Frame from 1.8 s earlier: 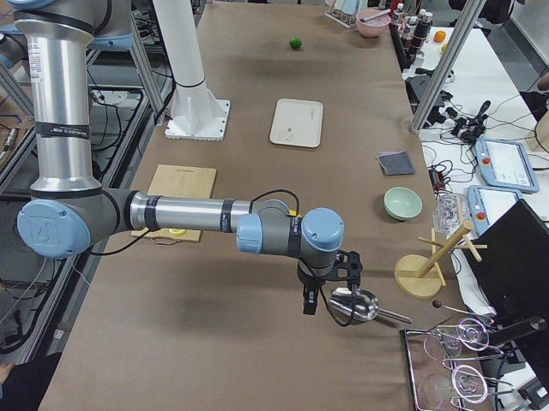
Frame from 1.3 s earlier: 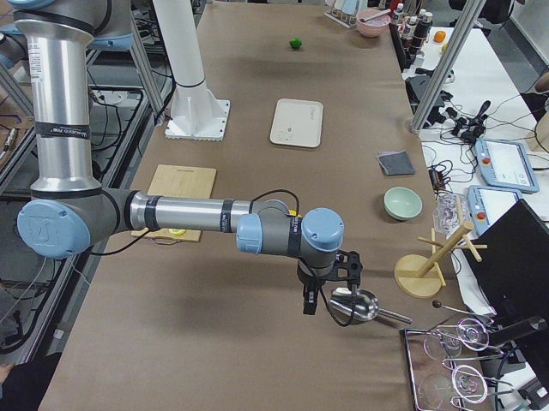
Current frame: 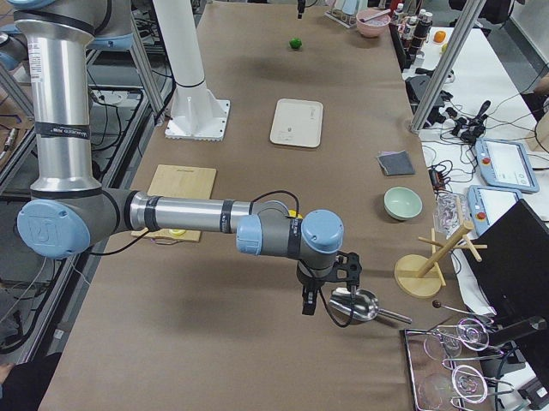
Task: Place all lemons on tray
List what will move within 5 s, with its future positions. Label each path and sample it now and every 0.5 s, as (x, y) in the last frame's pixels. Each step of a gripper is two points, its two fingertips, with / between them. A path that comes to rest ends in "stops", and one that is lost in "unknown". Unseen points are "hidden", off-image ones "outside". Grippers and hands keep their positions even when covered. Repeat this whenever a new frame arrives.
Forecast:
yellow lemon: (293, 221) (293, 221) (293, 221) (293, 221) (293, 221) (293, 221) (293, 221) (293, 221) (298, 214) (305, 204) (308, 176)
green lemon: (295, 44) (295, 44) (295, 44) (295, 44) (295, 44) (295, 44) (295, 44) (297, 42) (298, 53) (297, 70) hidden
left gripper: (299, 19)/(299, 16) (299, 27)/(299, 23) (299, 35)/(299, 30) (299, 41)/(299, 35) (297, 44)/(297, 38) (296, 46)/(296, 40) (295, 46)/(295, 41) (298, 45)/(298, 40) (299, 56)/(299, 51) (299, 72)/(298, 67) (296, 84)/(296, 78)
right gripper: (308, 315)/(308, 309) (310, 284)/(312, 276) (313, 252)/(316, 243) (309, 233)/(315, 223) (297, 228)/(307, 219) (287, 225)/(300, 216) (283, 226)/(297, 217) (284, 228)/(299, 217) (290, 221)/(304, 210) (298, 210)/(310, 200) (304, 183)/(311, 172)

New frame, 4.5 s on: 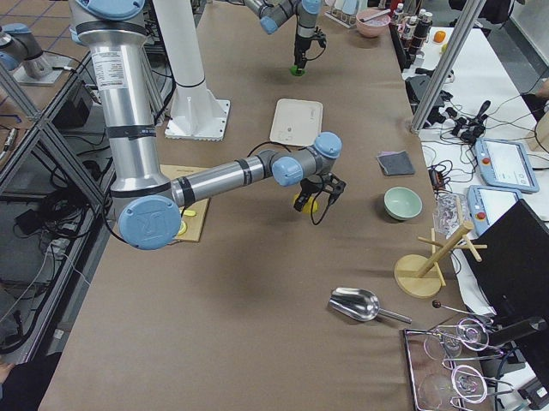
yellow lemon: (305, 204) (308, 175) (311, 147) (312, 124) (309, 126) (306, 129) stops
green lemon: (297, 70) hidden hidden hidden hidden hidden hidden hidden hidden (293, 104) (293, 104)
left gripper: (298, 73)/(298, 68) (296, 84)/(296, 79) (294, 95)/(295, 90) (292, 103)/(294, 97) (293, 96)/(294, 90) (294, 88)/(295, 82) (301, 66)/(301, 61) (300, 48)/(300, 45) (297, 30)/(297, 28) (296, 12)/(296, 9) outside
right gripper: (298, 210)/(311, 199) (304, 182)/(311, 171) (309, 154)/(311, 143) (312, 131)/(311, 120) (308, 133)/(309, 122) (303, 135)/(306, 124) (309, 136)/(310, 124) (325, 140)/(324, 131) (337, 176)/(338, 168) (345, 227)/(350, 220) (336, 257)/(339, 250)

